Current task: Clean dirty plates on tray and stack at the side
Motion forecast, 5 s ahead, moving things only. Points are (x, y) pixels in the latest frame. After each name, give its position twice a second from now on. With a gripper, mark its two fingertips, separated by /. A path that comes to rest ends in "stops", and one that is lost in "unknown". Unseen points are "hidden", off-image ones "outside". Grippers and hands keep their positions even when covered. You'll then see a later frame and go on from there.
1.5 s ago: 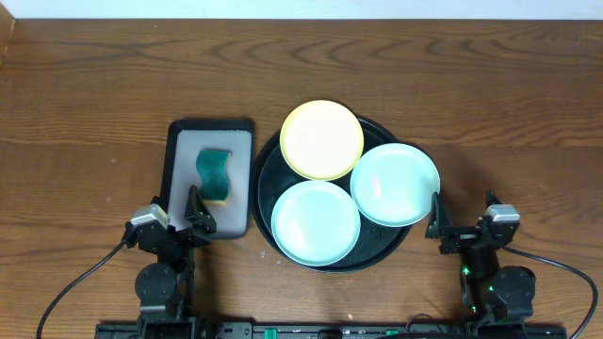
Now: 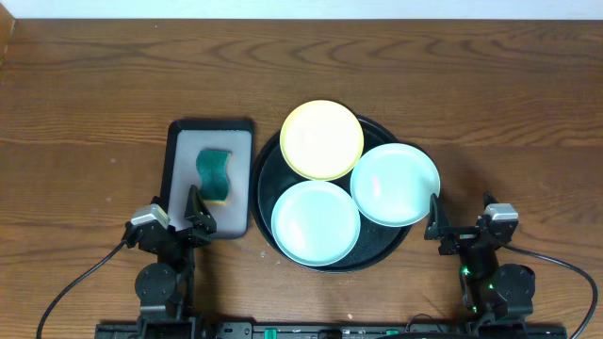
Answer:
robot's left gripper: (158, 199)/(193, 189) (158, 199)/(193, 189) (158, 199)/(193, 189) (158, 199)/(193, 189) (158, 199)/(193, 189) (158, 199)/(193, 189) (158, 199)/(193, 189) (158, 199)/(193, 189) (158, 199)/(193, 189) (165, 203)/(200, 194) (133, 209)/(179, 198)
robot's right gripper: (433, 196)/(481, 194) (433, 196)/(481, 194) (433, 196)/(481, 194) (433, 196)/(481, 194) (433, 196)/(481, 194) (437, 195)/(476, 194) (443, 183)/(484, 182) (420, 154)/(461, 153) (436, 185)/(464, 188) stops

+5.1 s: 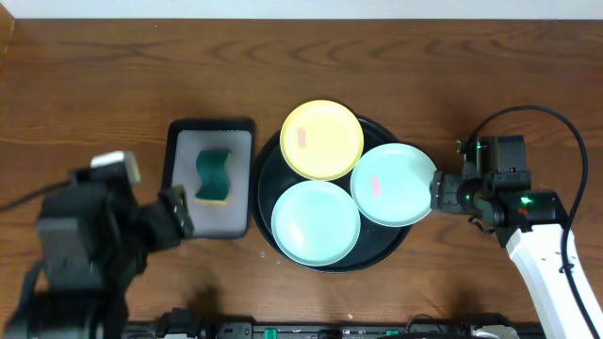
robot's left gripper: (135, 199)/(182, 188) (172, 179)/(187, 176) (185, 177)/(202, 174) (186, 167)/(209, 162) (188, 162)/(211, 157) (188, 158)/(210, 154) (189, 158)/(211, 153) (191, 161)/(213, 156) (193, 167)/(215, 163) (197, 176)/(218, 171) (200, 176)/(221, 172)
robot's right gripper: (431, 186)/(467, 190) (426, 189)/(459, 193) (426, 187)/(460, 191) (421, 187)/(454, 190) (432, 181)/(450, 182) (433, 184)/(442, 184) (434, 184)/(440, 184) stops

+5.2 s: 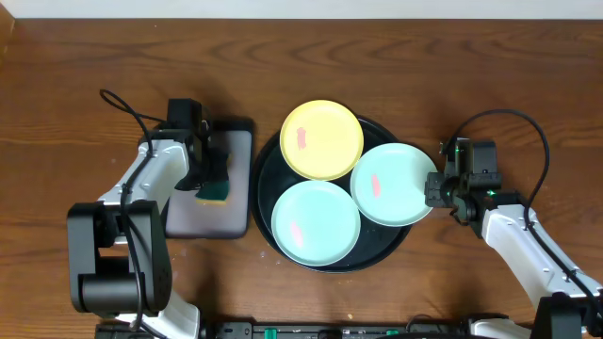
green and yellow sponge: (214, 176) (214, 176) (213, 179) (198, 160) (192, 158) (194, 159) (195, 160) (197, 162) (197, 160) stops
robot's left gripper: (202, 178)/(221, 174) (203, 178)/(220, 175) (211, 178)/(214, 177) (192, 155)/(195, 154) (185, 156)/(187, 155) (186, 156)/(188, 155) (190, 158)/(192, 158) stops

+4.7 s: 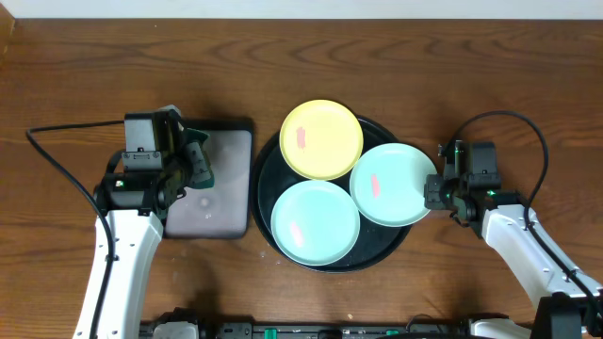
green and yellow sponge: (197, 158) (197, 155) (197, 156) (198, 157) (204, 159) (210, 160) (204, 155) (216, 150) (255, 146) (293, 142) (328, 144)
robot's left gripper: (192, 157)/(195, 156) (192, 154)/(194, 153) (192, 154)/(194, 153) (192, 154)/(194, 153) (201, 162)/(204, 161) (209, 161)/(212, 160) (191, 149)/(194, 149) (210, 148)/(212, 148) (228, 144)/(230, 144) (278, 130)/(280, 130) (339, 140)/(341, 141)
robot's right gripper: (434, 186)/(435, 186) (436, 183)/(436, 183) (446, 181)/(446, 181) (447, 184)/(447, 184) stops

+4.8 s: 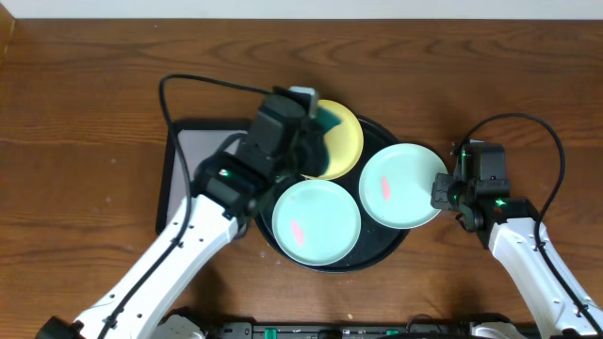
green and yellow sponge: (317, 139) (346, 151) (370, 163) (372, 173) (375, 183) (385, 185) (399, 181) (388, 176) (381, 178) (393, 179) (396, 178)
robot's left gripper: (316, 136)/(319, 136) (353, 152)/(355, 153) (375, 163)/(378, 164) (378, 174)/(380, 174) (372, 183)/(375, 183) (381, 187)/(383, 187) (405, 183)/(407, 183) (387, 169)/(389, 169) (377, 175)/(379, 176) (391, 176)/(393, 176) (411, 180)/(413, 181)

